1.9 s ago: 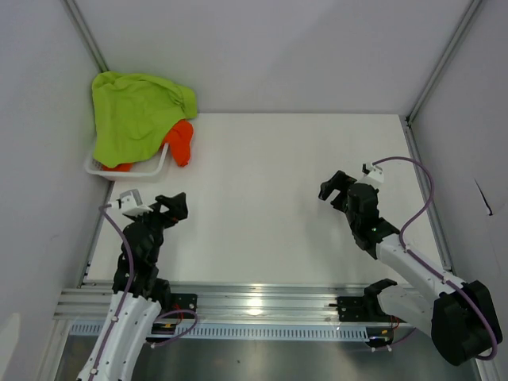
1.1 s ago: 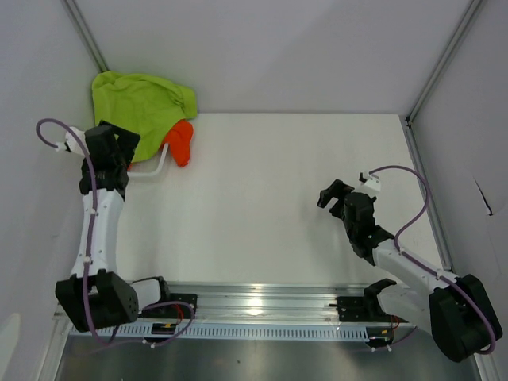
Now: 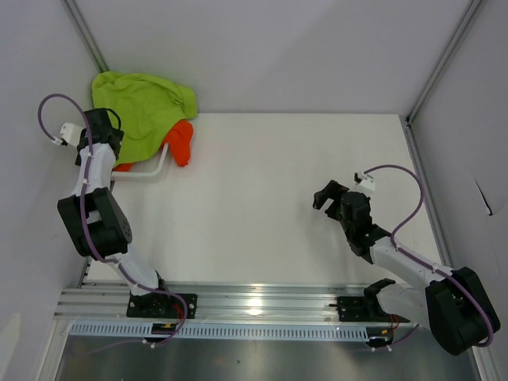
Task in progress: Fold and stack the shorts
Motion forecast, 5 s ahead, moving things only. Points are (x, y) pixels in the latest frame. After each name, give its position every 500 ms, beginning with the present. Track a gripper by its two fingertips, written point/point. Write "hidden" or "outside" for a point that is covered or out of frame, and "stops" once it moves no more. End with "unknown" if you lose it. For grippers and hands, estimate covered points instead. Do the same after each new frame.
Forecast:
lime green shorts: (138, 113) (138, 113) (140, 111) (153, 106) (187, 102) (203, 122) (220, 143) (234, 161) (232, 164) (234, 173) (254, 175)
robot's left gripper: (106, 167)/(113, 142) (109, 166)/(117, 148) (114, 156)/(114, 156) (142, 125)/(142, 125) (151, 35)/(151, 35) (164, 49)/(164, 49) (221, 104)/(221, 104) (208, 119)/(208, 119) (197, 120)/(197, 120) (186, 127)/(186, 127) (201, 130)/(201, 130)
robot's right gripper: (316, 194)/(338, 203) (316, 194)/(338, 203) (316, 194)/(338, 203) (316, 194)/(338, 203) (318, 193)/(341, 202) (301, 180)/(322, 180) (289, 203)/(308, 197) (247, 220)/(268, 211) (230, 205)/(243, 199) (258, 220)/(258, 220) (299, 181)/(310, 180)

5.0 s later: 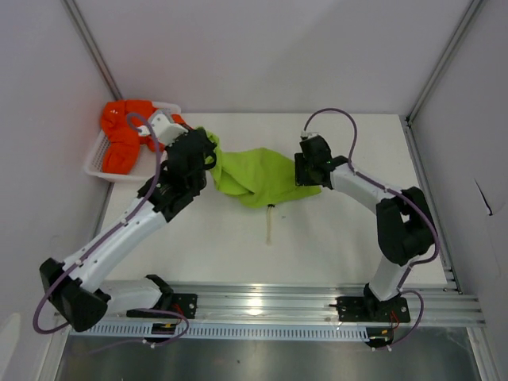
lime green shorts: (256, 175) (252, 171) (249, 170) (228, 208) (240, 214) (238, 214) (237, 214) (235, 213) (234, 213) (238, 204) (244, 202)
robot's left gripper: (201, 130)/(201, 130) (207, 128)/(207, 128) (204, 126)/(204, 126) (175, 135)/(175, 135) (194, 153)/(194, 153) (188, 157)/(188, 157) (185, 161)/(185, 161) (181, 162)/(181, 162) (178, 161)/(178, 161) (171, 163)/(171, 163) (166, 180)/(166, 180)
robot's right gripper: (298, 181)/(310, 180) (269, 203)/(287, 196) (252, 192)/(254, 191) (247, 215)/(247, 215) (259, 213)/(269, 209) (277, 208)/(291, 204) (284, 234)/(295, 230) (279, 245)/(289, 241) (278, 250)/(284, 247) (280, 213)/(280, 213) (305, 180)/(305, 180)

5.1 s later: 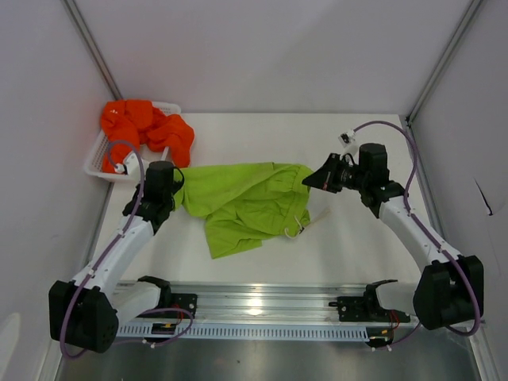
robot's left gripper: (167, 181)/(167, 181) (164, 174)/(164, 174) (163, 181)/(182, 163) (177, 195)/(194, 179) (191, 203)/(201, 195) (185, 212)/(197, 199) (189, 210)/(196, 199) (193, 202)/(195, 197) (185, 183)/(185, 183) (158, 154)/(158, 154) (146, 159)/(146, 159)
robot's right gripper: (304, 181)/(304, 181) (304, 185)/(304, 185) (315, 188)/(315, 188) (322, 187)/(322, 187) (325, 187)/(325, 187) (325, 187)/(325, 187) (325, 187)/(325, 187) (325, 187)/(325, 187) (323, 188)/(323, 188) (314, 173)/(314, 173) (307, 182)/(307, 182)

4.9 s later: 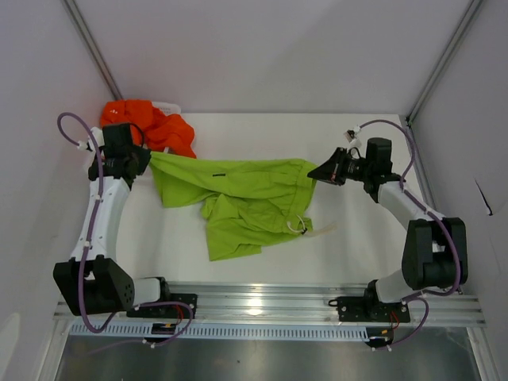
lime green shorts: (241, 198) (242, 197) (243, 196) (240, 194) (240, 194) (240, 194) (239, 193) (239, 193) (237, 183) (247, 180) (258, 197)
robot's left gripper: (146, 158)/(146, 158) (153, 173)/(153, 173) (172, 152)/(172, 152) (172, 137)/(172, 137) (173, 139)/(173, 139) (173, 139)/(173, 139) (172, 139)/(172, 139) (171, 137)/(171, 137) (145, 120)/(145, 120) (137, 119)/(137, 119) (128, 124)/(128, 124)
robot's right gripper: (309, 175)/(309, 175) (313, 182)/(313, 182) (315, 180)/(315, 180) (312, 166)/(314, 170) (302, 173)/(307, 178) (312, 167)/(317, 172) (304, 172)/(309, 176) (302, 169)/(302, 169) (308, 156)/(308, 156) (326, 172)/(326, 172) (353, 173)/(353, 173)

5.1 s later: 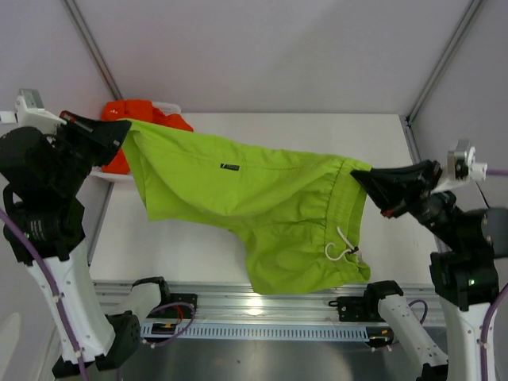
lime green shorts: (259, 199) (249, 159) (265, 182) (246, 224) (256, 239) (262, 218) (271, 194) (271, 194) (272, 194) (275, 192) (277, 189)
robot's left gripper: (129, 120)/(129, 120) (127, 111)/(127, 111) (93, 135)/(93, 135) (135, 125)/(135, 125) (181, 166)/(181, 166) (191, 132)/(191, 132) (195, 131)/(209, 113) (211, 137)/(231, 125) (232, 181)/(254, 176) (238, 198)/(261, 196) (217, 197)/(240, 193)
robot's right gripper: (353, 165)/(353, 165) (337, 127)/(337, 127) (401, 156)/(401, 156) (342, 134)/(342, 134) (327, 191)/(327, 191) (333, 161)/(333, 161) (338, 139)/(345, 146) (350, 136)/(353, 139) (333, 141)/(333, 141) (332, 144)/(332, 144) (338, 134)/(343, 141)

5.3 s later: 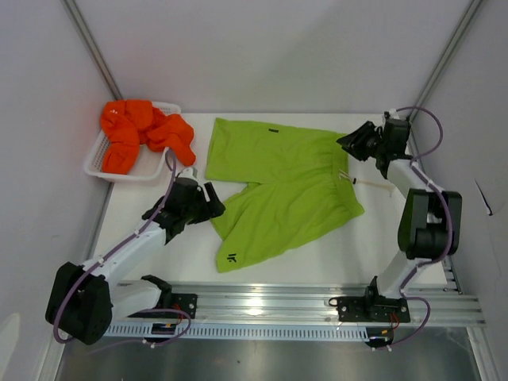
robot's left gripper: (205, 213)/(224, 207) (206, 217)/(216, 213) (211, 217)/(217, 214) (210, 214)/(215, 211) (210, 205)/(210, 205) (196, 200)/(196, 200) (184, 205)/(200, 193) (197, 221)/(215, 211) (205, 246)/(224, 237) (207, 256)/(226, 246) (207, 267)/(224, 256)
robot's right gripper: (338, 141)/(342, 146) (298, 189)/(303, 191) (290, 203)/(294, 204) (284, 209)/(287, 209) (283, 214)/(285, 214) (283, 214)/(285, 214) (300, 202)/(308, 204) (344, 203)/(356, 213) (343, 210)/(353, 220) (349, 211)/(349, 211) (353, 211)/(353, 211)

